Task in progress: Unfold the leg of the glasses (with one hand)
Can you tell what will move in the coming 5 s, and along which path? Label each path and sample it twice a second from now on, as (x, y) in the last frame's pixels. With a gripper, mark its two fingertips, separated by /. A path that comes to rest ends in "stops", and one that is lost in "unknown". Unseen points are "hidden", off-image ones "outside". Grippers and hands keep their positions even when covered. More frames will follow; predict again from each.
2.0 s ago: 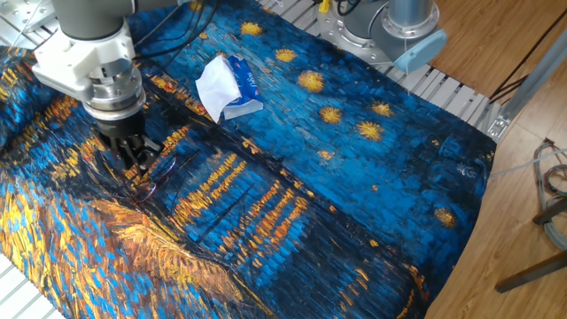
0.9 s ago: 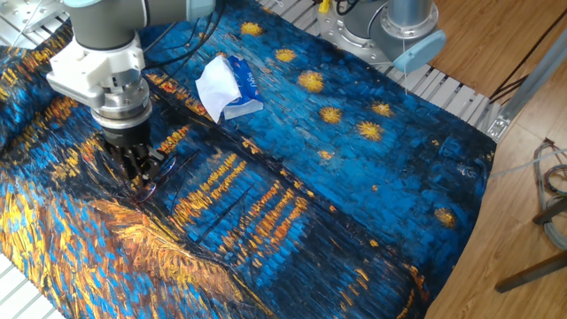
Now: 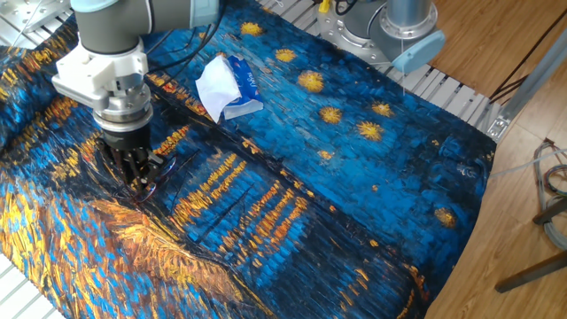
gripper: (145, 188)/(131, 182) (147, 189)/(133, 182) (151, 191)/(138, 185) (152, 190)/(141, 185) (149, 189)/(144, 186) (146, 188)/(146, 187) (145, 183)/(145, 183) (151, 184)/(141, 178) stops

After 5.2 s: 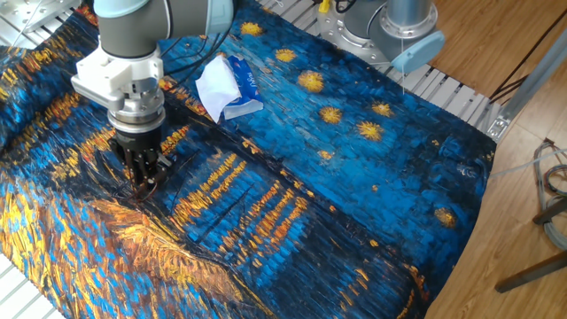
dark thin-framed glasses: (154, 178) (154, 178) (153, 178) (151, 177) (151, 169) (152, 157) (155, 138) (157, 123) (150, 154) (143, 181) (138, 195)
gripper: (151, 189)/(140, 183) (150, 190)/(141, 185) (145, 189)/(142, 187) (142, 186)/(142, 186) (141, 180)/(140, 180) (137, 162)/(137, 162) (139, 147)/(139, 147) (146, 144)/(146, 144) (141, 165)/(141, 165) (137, 178)/(136, 177) (131, 186)/(130, 185)

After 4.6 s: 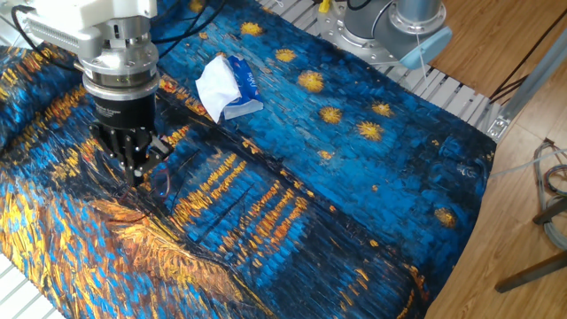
dark thin-framed glasses: (142, 186) (137, 197) (138, 199) (140, 202) (142, 205) (145, 207) (154, 203) (163, 198) (180, 194) stops
gripper: (135, 179)/(135, 179) (131, 186)/(130, 186) (133, 191)/(132, 191) (134, 195)/(134, 195) (135, 198)/(135, 197) (139, 201)/(138, 201) (149, 204)/(138, 200) (154, 198)/(144, 194) (151, 180)/(150, 179) (168, 186)/(166, 185) (182, 195)/(181, 195)

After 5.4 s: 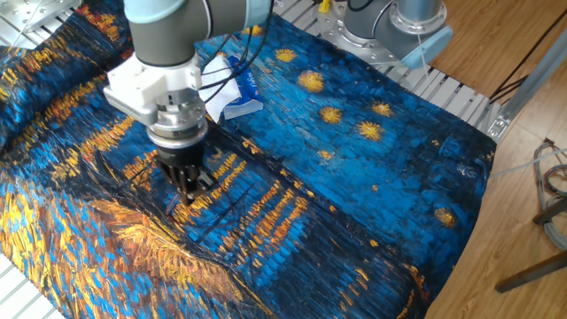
gripper: (191, 203)/(188, 201) (209, 209)/(202, 205) (227, 205)/(219, 200) (239, 198)/(226, 192) (239, 203)/(225, 197) (237, 211)/(224, 206) (238, 213)/(225, 207) (241, 211)/(227, 205) (239, 211)/(229, 206) (237, 217)/(226, 212) (230, 220)/(222, 216)

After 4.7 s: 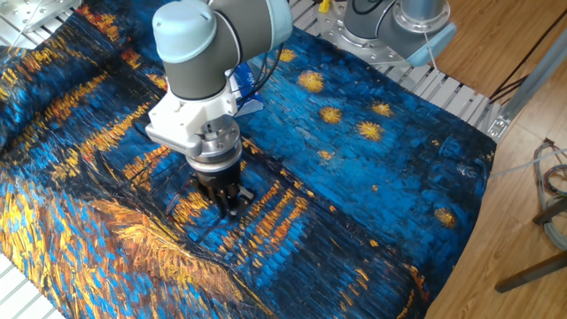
dark thin-framed glasses: (183, 194) (183, 194) (186, 194) (189, 195) (190, 195) (191, 183) (200, 172) (214, 158) (228, 144) (214, 149) (196, 165)
gripper: (234, 218)/(226, 215) (229, 221)/(220, 217) (230, 222)/(218, 216) (227, 222)/(221, 220) (218, 220)/(217, 220) (213, 213)/(212, 213) (205, 196)/(204, 196) (219, 183)/(219, 182) (240, 177)/(239, 176) (232, 180)/(232, 180) (217, 196)/(217, 196)

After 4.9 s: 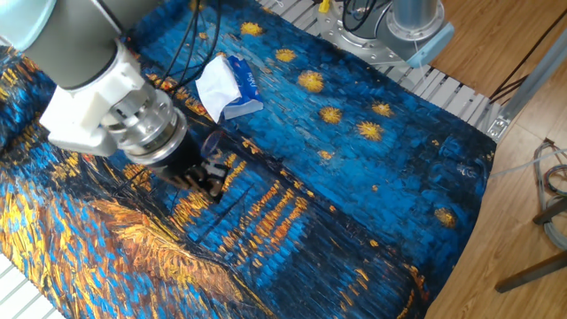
dark thin-framed glasses: (197, 162) (191, 174) (188, 179) (184, 183) (181, 186) (178, 193) (175, 199) (173, 210) (172, 216) stops
gripper: (218, 194)/(218, 194) (212, 206)/(212, 206) (208, 207)/(208, 207) (202, 207)/(201, 207) (200, 211)/(199, 211) (197, 213)/(197, 213) (194, 216)/(194, 216) (193, 219)/(192, 220) (192, 222)/(192, 222) stops

